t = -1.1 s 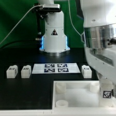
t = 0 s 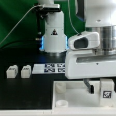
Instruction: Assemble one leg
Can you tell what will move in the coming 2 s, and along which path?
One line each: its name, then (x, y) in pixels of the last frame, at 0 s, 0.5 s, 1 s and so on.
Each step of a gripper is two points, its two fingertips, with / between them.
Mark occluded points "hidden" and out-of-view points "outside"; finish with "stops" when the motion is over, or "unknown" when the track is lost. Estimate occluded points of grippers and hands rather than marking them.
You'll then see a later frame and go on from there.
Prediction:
gripper: (94, 92)/outside (101, 91)/(112, 92) (103, 90)/(110, 94) (107, 90)/(108, 95) (107, 88)/(108, 97)

